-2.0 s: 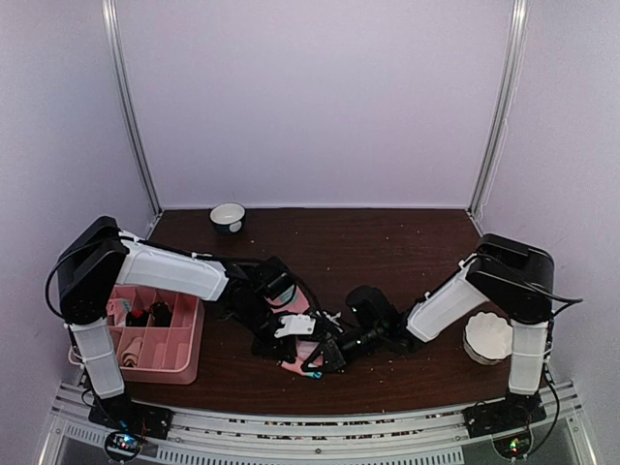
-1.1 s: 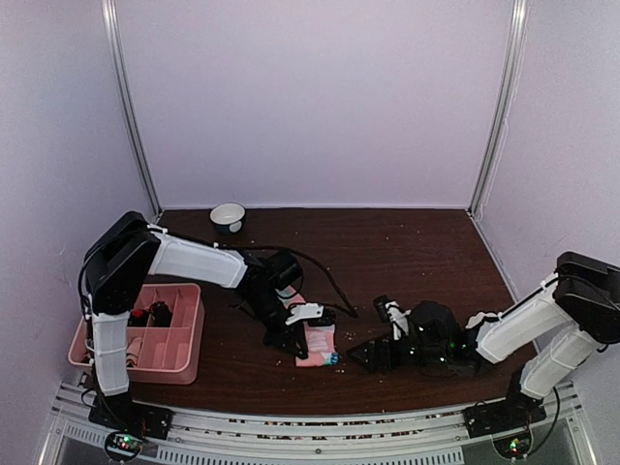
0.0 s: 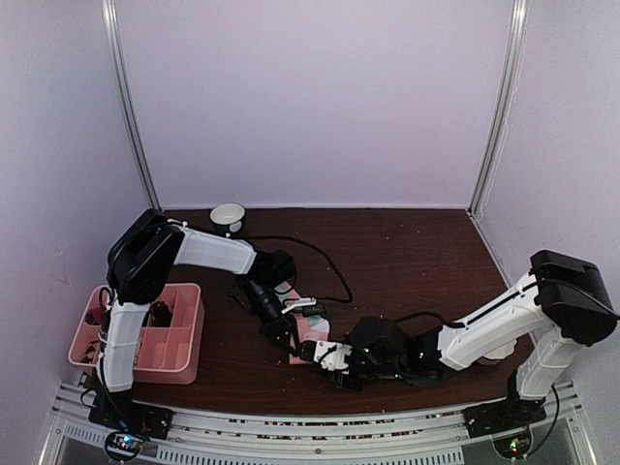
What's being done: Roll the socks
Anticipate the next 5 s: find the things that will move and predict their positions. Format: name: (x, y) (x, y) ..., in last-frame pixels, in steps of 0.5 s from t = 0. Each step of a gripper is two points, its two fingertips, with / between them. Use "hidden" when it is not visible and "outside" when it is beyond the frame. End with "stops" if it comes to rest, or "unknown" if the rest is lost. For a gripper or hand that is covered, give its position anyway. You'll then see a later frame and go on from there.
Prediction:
pink sock with teal patches: (302, 325) (302, 325) (301, 323) (297, 320) (292, 321) (288, 326) (284, 330) (283, 332) (284, 332) (286, 331) (294, 333)
robot's left gripper: (298, 355)/(298, 355) (297, 355)/(297, 355) (297, 355)/(297, 355) (294, 353)/(294, 353) (282, 329)/(281, 337) (267, 314)/(264, 325) (275, 361)/(269, 372) (279, 365)/(276, 373) (278, 354)/(273, 368) (282, 350)/(279, 361) (288, 358)/(288, 361)
robot's right gripper: (315, 370)/(317, 357) (309, 369)/(311, 354) (311, 362)/(313, 349) (308, 357)/(309, 348) (295, 356)/(296, 352) (291, 368)/(292, 366) (287, 371)/(289, 370) (287, 370)/(289, 369) (292, 369)/(294, 368) (293, 369)/(294, 368) (301, 369)/(304, 369)

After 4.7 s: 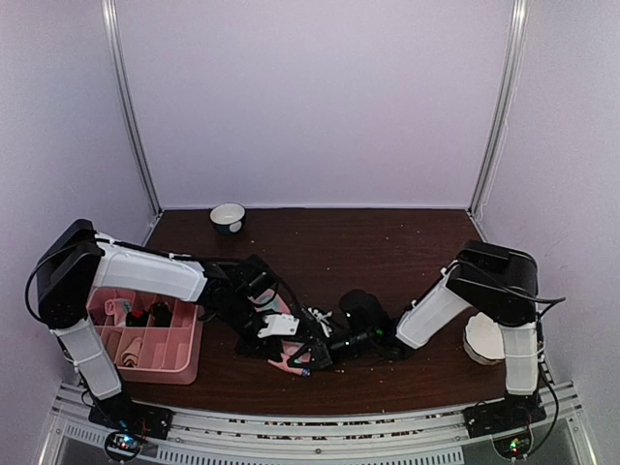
pink sock with teal patches: (289, 331) (299, 335) (303, 335) (303, 332) (304, 330) (304, 330) (304, 330) (301, 328) (290, 322) (278, 330) (281, 330)
robot's left gripper: (282, 357)/(281, 359) (296, 360)/(295, 362) (299, 360)/(299, 361) (297, 357)/(297, 358) (297, 357)/(297, 358) (297, 357)/(297, 358) (297, 357)/(297, 358) (296, 357)/(295, 357) (283, 349)/(280, 358) (271, 329)/(266, 346) (279, 355)/(275, 366)
robot's right gripper: (294, 369)/(295, 369) (317, 369)/(321, 368) (338, 362)/(342, 361) (331, 359)/(351, 345) (361, 361)/(387, 342) (324, 387)/(329, 363) (313, 378)/(312, 361) (309, 368)/(310, 356) (297, 362)/(297, 359) (287, 366)/(288, 364) (288, 363)/(289, 362)

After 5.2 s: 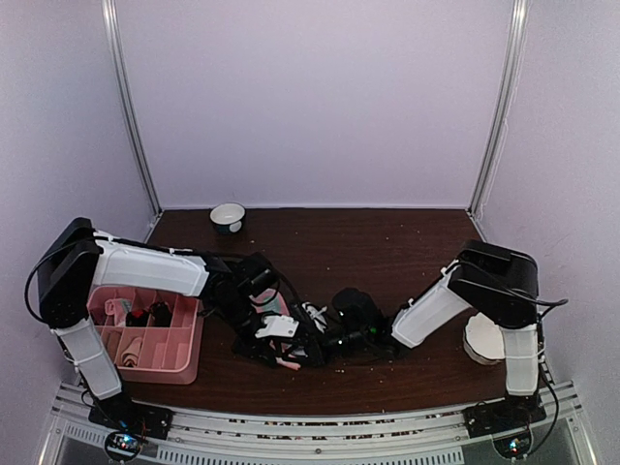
pink sock with teal patches: (282, 330) (292, 332) (301, 343) (301, 347) stops
robot's left gripper: (280, 356)/(276, 365) (287, 365)/(283, 373) (287, 310)/(275, 351) (275, 299)/(276, 327) (295, 304)/(296, 337) (307, 302)/(306, 335) (303, 248)/(311, 283) (290, 348)/(276, 380) (298, 361)/(288, 385) (297, 369)/(291, 384) (295, 377)/(295, 378)
robot's right gripper: (288, 362)/(289, 362) (295, 362)/(296, 361) (312, 376)/(313, 376) (302, 385)/(303, 385) (302, 385)/(303, 384) (301, 387)/(302, 387) (305, 384)/(306, 384) stops

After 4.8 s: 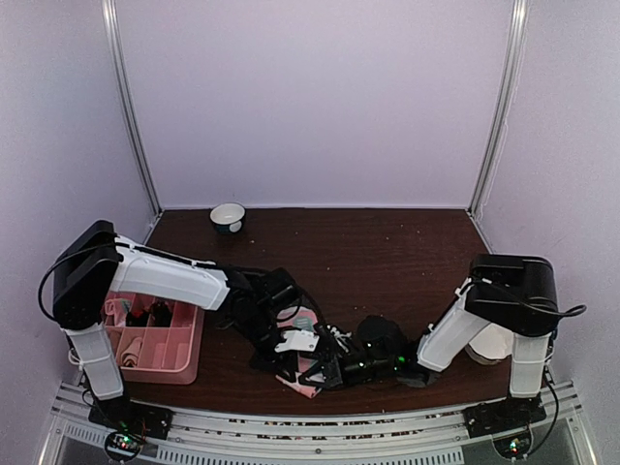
pink sock with teal patches: (302, 351) (305, 348) (305, 343) (305, 341) (305, 341) (303, 339) (300, 337) (297, 334) (300, 332) (304, 334) (308, 335)
robot's left gripper: (296, 377)/(295, 380) (300, 371)/(300, 372) (301, 364)/(301, 365) (301, 364)/(301, 364) (301, 364)/(301, 364) (301, 363)/(301, 364) (298, 361)/(298, 362) (286, 350)/(280, 368) (281, 328)/(283, 348) (293, 336)/(289, 353) (295, 339)/(291, 363)
robot's right gripper: (306, 384)/(307, 384) (321, 380)/(329, 380) (353, 371)/(385, 360) (342, 387)/(362, 353) (325, 394)/(324, 365) (316, 375)/(313, 359) (314, 366)/(312, 361) (315, 365)/(314, 360) (312, 365)/(311, 360) (310, 368)/(309, 362) (306, 366)/(307, 360)

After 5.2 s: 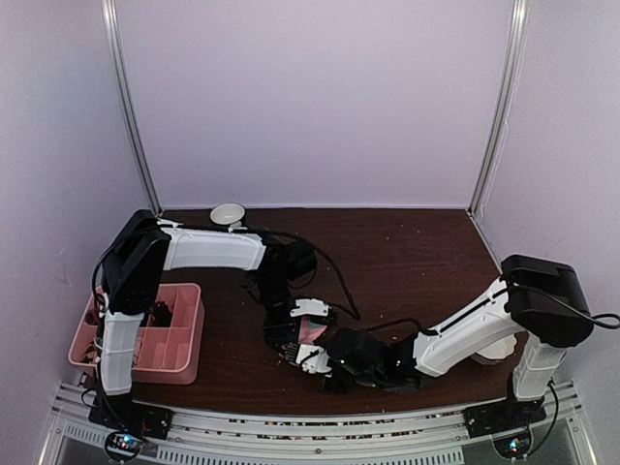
pink sock with teal patches: (310, 336) (302, 336) (290, 334) (289, 335) (293, 336) (292, 337) (288, 338) (283, 339) (280, 341) (275, 346) (275, 346)
robot's left gripper: (295, 339)/(292, 361) (283, 326)/(282, 354) (269, 297)/(273, 328) (269, 295)/(276, 324) (280, 299)/(285, 329) (286, 299)/(290, 328) (295, 302)/(297, 331) (293, 299)/(296, 327) (266, 242)/(275, 271) (267, 323)/(264, 342) (255, 302)/(254, 326)
robot's right gripper: (308, 367)/(309, 361) (307, 369)/(309, 364) (292, 366)/(295, 363) (297, 372)/(300, 368) (303, 376)/(305, 371) (292, 376)/(293, 371) (293, 370)/(294, 365) (287, 375)/(290, 372) (281, 377)/(284, 375) stops

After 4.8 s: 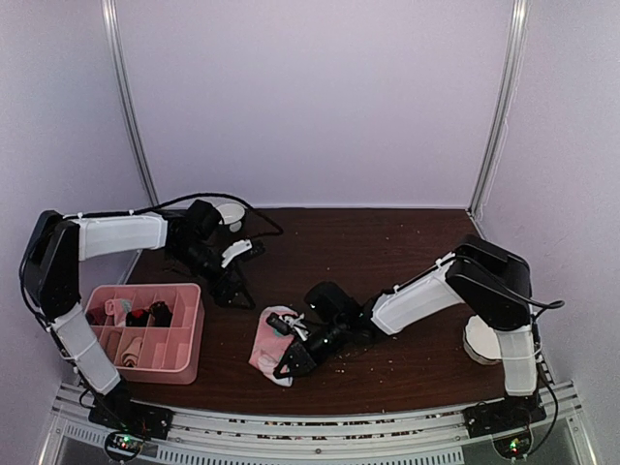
pink sock with teal patches: (275, 346) (275, 346) (276, 346) (276, 346) (277, 344) (277, 342) (285, 338) (307, 334) (321, 332) stops
robot's left gripper: (250, 288)/(255, 309) (260, 328)/(255, 350) (268, 359)/(265, 369) (269, 362)/(268, 365) (272, 363)/(270, 367) (277, 340)/(270, 371) (251, 305)/(255, 332) (298, 302)/(301, 330) (310, 301)/(313, 327) (318, 302)/(320, 328) (321, 304)/(322, 330)
robot's right gripper: (283, 381)/(285, 380) (283, 380)/(285, 379) (282, 378)/(285, 378) (283, 377)/(285, 377) (285, 375)/(287, 374) (298, 371)/(301, 371) (308, 368)/(311, 368) (329, 363)/(333, 362) (326, 366)/(331, 363) (327, 368)/(330, 364) (322, 359)/(325, 354)

